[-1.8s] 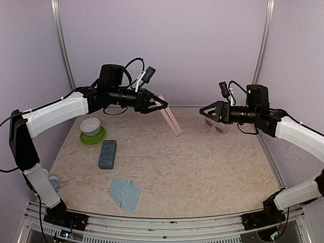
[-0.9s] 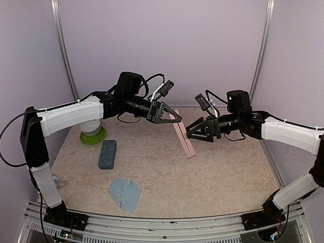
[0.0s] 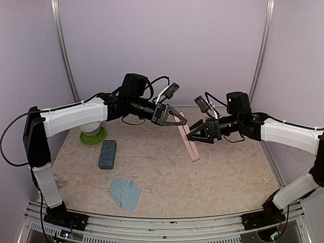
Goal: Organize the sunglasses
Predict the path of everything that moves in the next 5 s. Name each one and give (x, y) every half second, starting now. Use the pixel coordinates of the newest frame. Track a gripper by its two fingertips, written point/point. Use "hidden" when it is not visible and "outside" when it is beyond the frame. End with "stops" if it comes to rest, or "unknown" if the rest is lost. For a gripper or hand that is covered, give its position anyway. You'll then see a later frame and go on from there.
pink glasses case: (187, 137) (187, 138) (189, 129) (191, 122) (192, 118) (190, 120) (189, 121) (188, 124) (188, 126) (187, 128) (185, 130)
robot's left gripper: (183, 123)/(186, 123) (183, 123)/(187, 122) (160, 94)/(170, 95) (166, 108)/(169, 114) (181, 108)/(183, 114) (185, 108)/(187, 113) (186, 110)/(189, 114) (186, 113)/(189, 116) (185, 115)/(188, 118) (183, 118)/(187, 120) (181, 121)/(185, 123)
robot's right gripper: (188, 137)/(185, 134) (187, 137)/(185, 135) (190, 129)/(191, 125) (191, 121)/(192, 119) (193, 118)/(191, 115) (190, 119)/(189, 116) (189, 121)/(187, 118) (190, 121)/(188, 115) (188, 123)/(189, 117) (188, 125)/(192, 119) (189, 127)/(194, 122)

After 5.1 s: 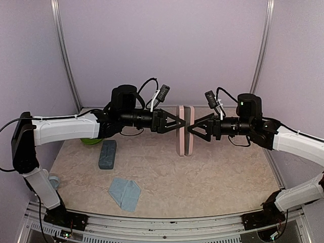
pink glasses case: (185, 131) (185, 131) (185, 132) (184, 132) (186, 133) (189, 135) (191, 136) (192, 139) (193, 140) (191, 137) (193, 126)
robot's left gripper: (180, 121)/(185, 124) (179, 122)/(184, 124) (178, 123)/(183, 125) (177, 123)/(182, 126) (178, 125)/(182, 127) (182, 126)/(184, 128) (184, 127)/(185, 130) (186, 129)/(186, 132) (187, 129)/(187, 132) (177, 116)/(184, 121) (170, 107)/(182, 113)
robot's right gripper: (189, 128)/(195, 123) (189, 129)/(194, 125) (189, 130)/(194, 126) (192, 130)/(197, 126) (195, 130)/(200, 126) (197, 130)/(200, 126) (201, 124)/(204, 121) (202, 123)/(202, 123) (202, 124)/(202, 124) (203, 122)/(203, 123) (209, 114)/(210, 115)

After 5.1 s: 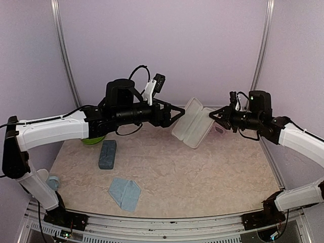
pink glasses case: (194, 124) (194, 126) (193, 127) (191, 128) (181, 135) (166, 142) (156, 145) stops
robot's left gripper: (171, 106)/(184, 112) (180, 111)/(192, 117) (182, 120)/(188, 122) (183, 121)/(186, 121) (176, 124)/(179, 126) (161, 132)/(163, 135) (148, 134)/(151, 136) (146, 134)/(150, 139) (142, 120)/(151, 127) (122, 110)/(134, 116) (94, 125)/(110, 127)
robot's right gripper: (210, 115)/(211, 116) (211, 120)/(212, 122) (210, 119)/(211, 121) (207, 117)/(210, 121) (217, 117)/(224, 123) (221, 124)/(230, 129) (220, 127)/(229, 133) (218, 126)/(227, 133) (217, 126)/(226, 131) (211, 133)/(220, 135) (174, 162)/(184, 156)

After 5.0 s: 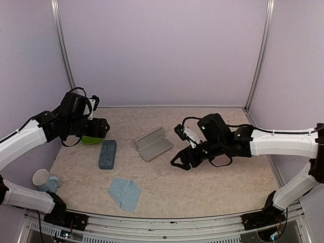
light blue cleaning cloth: (125, 193) (125, 193) (125, 193) (125, 193) (126, 193) (139, 192) (158, 188) (165, 183) stops
robot's left gripper: (93, 126)/(109, 128) (88, 136)/(105, 138) (85, 137)/(103, 138) (85, 135)/(103, 137) (86, 135)/(103, 137) (86, 136)/(103, 137) (104, 147)/(118, 152) (138, 167)/(147, 177) (152, 171)/(158, 180) (158, 175)/(162, 183) (160, 179)/(163, 185)
robot's right gripper: (171, 163)/(181, 157) (139, 180)/(147, 173) (135, 185)/(140, 180) (134, 190)/(138, 185) (137, 189)/(137, 188) (150, 190)/(150, 190) (170, 183)/(170, 183) (176, 176)/(176, 176) (175, 177)/(179, 172) (188, 173)/(193, 169) (194, 176)/(200, 174)

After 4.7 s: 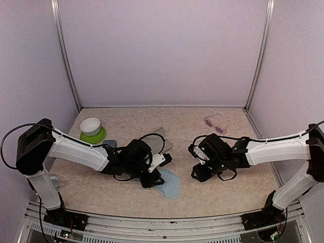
robot's left gripper: (160, 176)/(164, 183) (160, 180)/(162, 186) (161, 183)/(163, 186) (158, 181)/(160, 186) (159, 184)/(160, 186) (157, 182)/(158, 185) (153, 184)/(156, 189) (158, 185)/(161, 189) (158, 186)/(158, 186) (155, 186)/(156, 187) (150, 189)/(152, 191)
robot's right gripper: (192, 175)/(198, 172) (194, 176)/(200, 174) (193, 176)/(199, 174) (192, 177)/(198, 175) (193, 179)/(198, 177) (193, 180)/(199, 178) (191, 183)/(196, 182) (189, 186)/(194, 184) (188, 187)/(193, 185) (188, 188)/(192, 187) (185, 189)/(190, 187)

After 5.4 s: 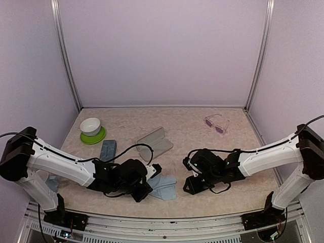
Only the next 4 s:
robot's left gripper: (149, 187)/(152, 190) (156, 179)/(165, 186) (155, 187)/(164, 191) (150, 189)/(159, 191) (147, 191)/(153, 192) (149, 193)/(149, 193) stops
robot's right gripper: (184, 190)/(189, 188) (185, 187)/(192, 185) (194, 187)/(200, 185) (205, 188)/(210, 185) (205, 189)/(210, 186) (204, 191)/(210, 188) (196, 193)/(199, 189) (184, 195)/(185, 189) (175, 199)/(176, 193)

